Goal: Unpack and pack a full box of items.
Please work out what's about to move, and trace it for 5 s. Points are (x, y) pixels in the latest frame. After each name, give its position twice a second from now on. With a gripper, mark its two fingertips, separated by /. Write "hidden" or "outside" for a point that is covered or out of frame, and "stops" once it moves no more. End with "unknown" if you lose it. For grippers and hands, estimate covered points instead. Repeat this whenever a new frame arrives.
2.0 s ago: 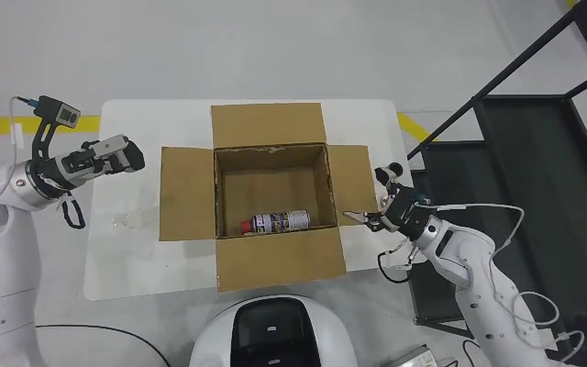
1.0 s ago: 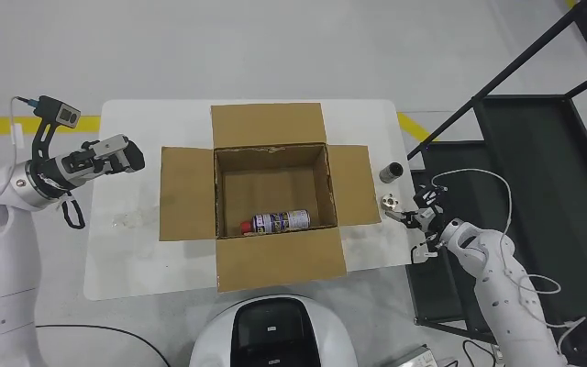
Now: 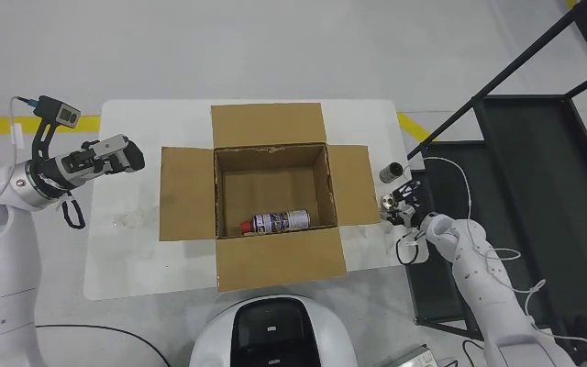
round metal flange: (389, 203) (389, 203) (389, 204) (389, 208) (389, 209) (393, 206) (395, 193) (361, 182) (340, 182) (314, 181) hidden
robot's right gripper: (372, 215)/(403, 194) (379, 205)/(391, 198) (380, 206)/(389, 199) (379, 215)/(393, 204) (374, 222)/(402, 200) (381, 210)/(392, 202) (387, 198)/(399, 188) (345, 190)/(355, 174) (327, 192)/(335, 176) (311, 193)/(316, 175) (280, 198)/(280, 181)

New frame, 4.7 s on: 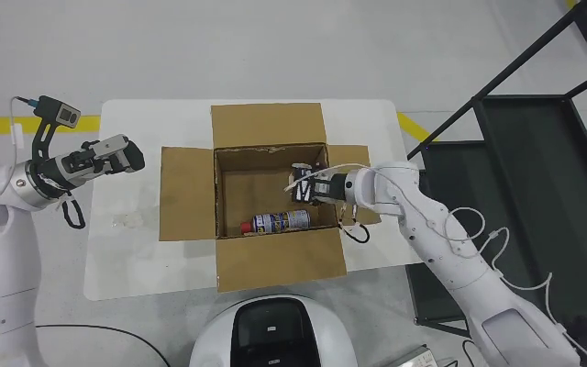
round metal flange: (297, 181) hidden hidden (284, 200) stops
gray metal tube: hidden hidden (391, 172) (391, 172) (391, 172) (391, 172) (391, 172) (391, 172) (391, 172) (390, 172) (378, 171)
robot's right gripper: (291, 194)/(293, 176) (280, 199)/(280, 183) (282, 203)/(281, 187) (277, 217)/(276, 170) (319, 216)/(335, 161) (350, 206)/(375, 161) (363, 194)/(394, 158) (375, 189)/(407, 168) (374, 182)/(407, 166) (376, 174)/(396, 167) (383, 165)/(393, 160)

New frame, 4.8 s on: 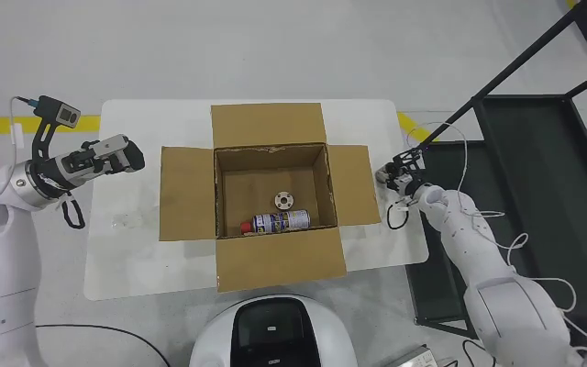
gray metal tube: (388, 172) (363, 171) (337, 169) (310, 172) (279, 182) hidden hidden (265, 188) stops
robot's left gripper: (147, 151)/(123, 139) (147, 151)/(123, 139) (147, 151)/(123, 139) (147, 151)/(123, 139) (147, 151)/(123, 139) (147, 151)/(123, 139) (147, 151)/(123, 139) (147, 151)/(123, 139) (134, 150)/(110, 133) (142, 159)/(126, 132) (150, 161)/(135, 134)
robot's right gripper: (377, 172)/(388, 168) (394, 147)/(406, 139) (320, 175)/(329, 159) (309, 179)/(317, 163) (274, 192)/(277, 175) (257, 195)/(258, 179) (252, 199)/(254, 185) (250, 206)/(256, 161) (282, 234)/(286, 177) (326, 217)/(337, 171) (326, 217)/(337, 171)

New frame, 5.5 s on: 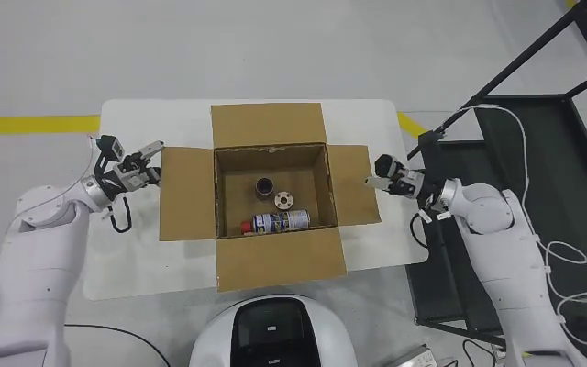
robot's left gripper: (171, 173)/(160, 142) (183, 165)/(167, 135) (208, 161)/(197, 131) (230, 170)/(226, 139) (228, 169)/(225, 138) (220, 169)/(213, 138) (217, 170)/(211, 140) (190, 140)/(174, 106) (193, 132)/(182, 101) (198, 132)/(192, 103) (203, 124)/(200, 92)
robot's right gripper: (367, 183)/(374, 162) (396, 167)/(398, 166) (394, 168)/(388, 178) (373, 175)/(365, 187) (367, 192)/(345, 192) (321, 211)/(319, 203) (309, 214)/(312, 200) (355, 212)/(349, 203) (362, 225)/(358, 223) (357, 226)/(356, 227) (340, 264)/(345, 268)

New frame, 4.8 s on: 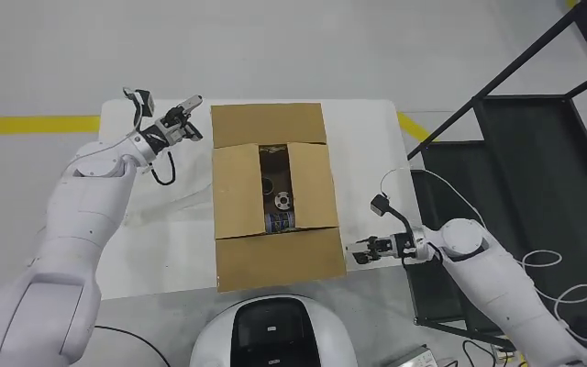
robot's left gripper: (201, 127)/(199, 96) (209, 121)/(208, 87) (217, 119)/(207, 82) (220, 134)/(206, 105) (222, 156)/(216, 134) (220, 167)/(216, 147) (211, 169)/(196, 148) (195, 180)/(171, 156) (194, 185)/(169, 161) (178, 178)/(141, 156) (154, 197)/(136, 186)
robot's right gripper: (348, 248)/(352, 253) (343, 268)/(339, 275) (358, 253)/(337, 265) (363, 213)/(340, 227) (349, 190)/(334, 203) (323, 181)/(325, 193) (309, 174)/(318, 186) (304, 166)/(316, 180) stops

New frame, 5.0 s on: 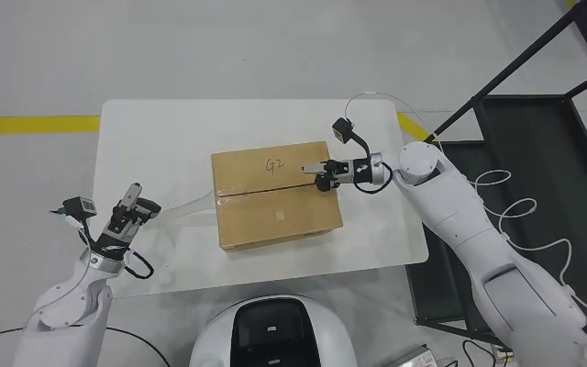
clear tape strip: (165, 216) (165, 216) (165, 216) (165, 216) (165, 216) (165, 216) (163, 209) (167, 205) (182, 193) (196, 185) (205, 184)
robot's left gripper: (154, 197)/(136, 186) (156, 197)/(136, 184) (169, 220)/(135, 207) (180, 221)/(144, 206) (186, 225)/(151, 206) (187, 218)/(155, 200) (173, 203)/(169, 201) (170, 195)/(170, 194) (203, 177)/(203, 177) (222, 173)/(222, 173) (242, 174)/(242, 174)
robot's right gripper: (304, 167)/(315, 181) (304, 167)/(315, 181) (304, 167)/(315, 181) (304, 167)/(315, 181) (304, 167)/(315, 181) (304, 167)/(315, 181) (304, 167)/(315, 181) (304, 167)/(315, 181) (303, 168)/(315, 182) (318, 169)/(324, 182) (324, 168)/(328, 182)

